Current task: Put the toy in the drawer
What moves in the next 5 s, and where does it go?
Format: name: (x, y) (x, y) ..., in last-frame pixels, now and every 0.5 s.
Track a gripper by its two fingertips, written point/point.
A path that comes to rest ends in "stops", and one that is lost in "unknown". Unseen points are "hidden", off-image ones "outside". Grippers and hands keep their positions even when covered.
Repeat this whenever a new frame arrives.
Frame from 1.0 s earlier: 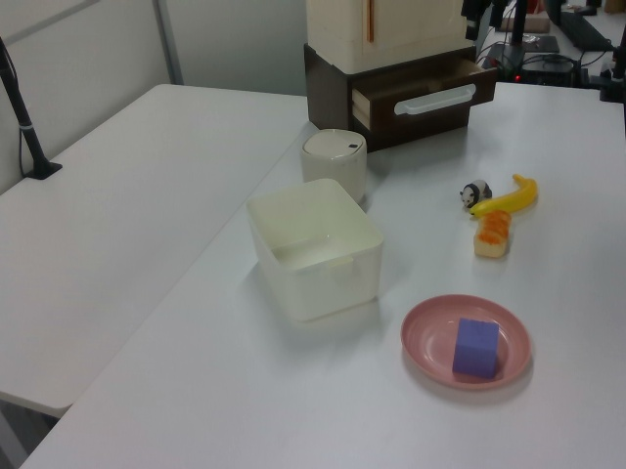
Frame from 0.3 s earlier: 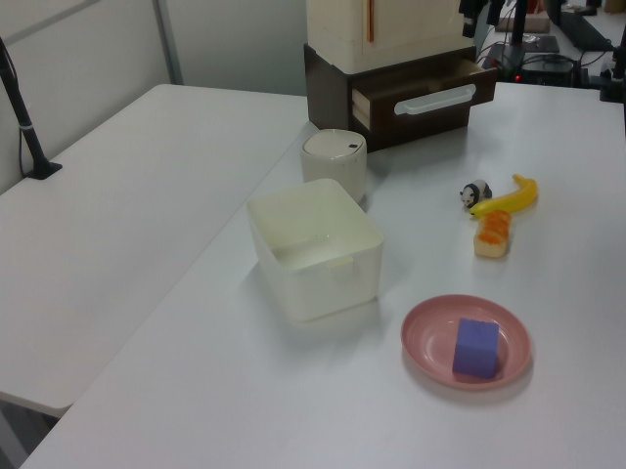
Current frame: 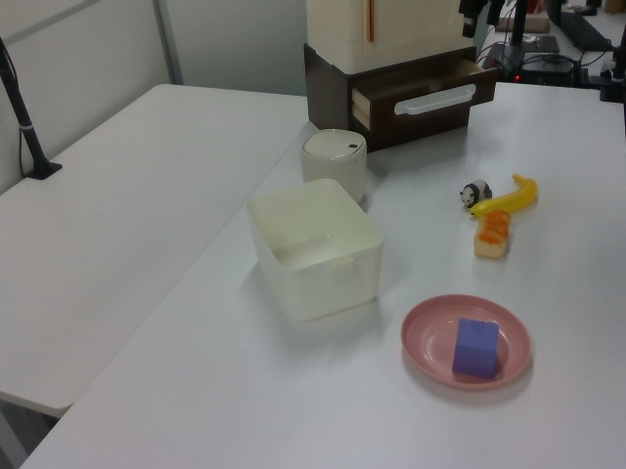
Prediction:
toy panda: (476, 193) (476, 193) (476, 193) (476, 193) (476, 193) (476, 193) (476, 193) (476, 193) (474, 193) (467, 193) (452, 170)
gripper: (491, 25)/(468, 37) (492, 25)/(468, 37) (493, 25)/(468, 35) (495, 25)/(474, 38) (502, 59)/(489, 79) (483, 109)/(477, 132) (476, 141)/(475, 166) (473, 164)/(473, 191) (475, 175)/(477, 203) (479, 189)/(480, 202) (464, 169)/(463, 182)

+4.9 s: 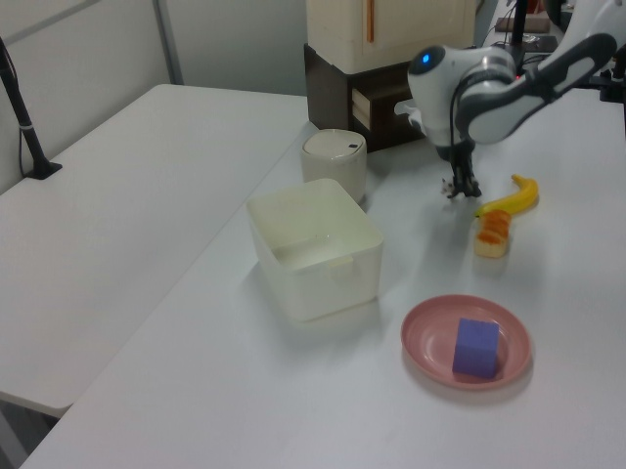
toy panda: (457, 187) (435, 120) (426, 69) (426, 44) (438, 35) (470, 71) stops
gripper: (470, 180)/(470, 193) (448, 125)/(443, 135) (441, 81)/(432, 88) (440, 59)/(430, 65) (448, 46)/(436, 52) (460, 41)/(434, 53) (460, 35)/(434, 48) (487, 22)/(459, 35) (497, 20)/(470, 33) (486, 29)/(460, 41) (479, 30)/(460, 42)

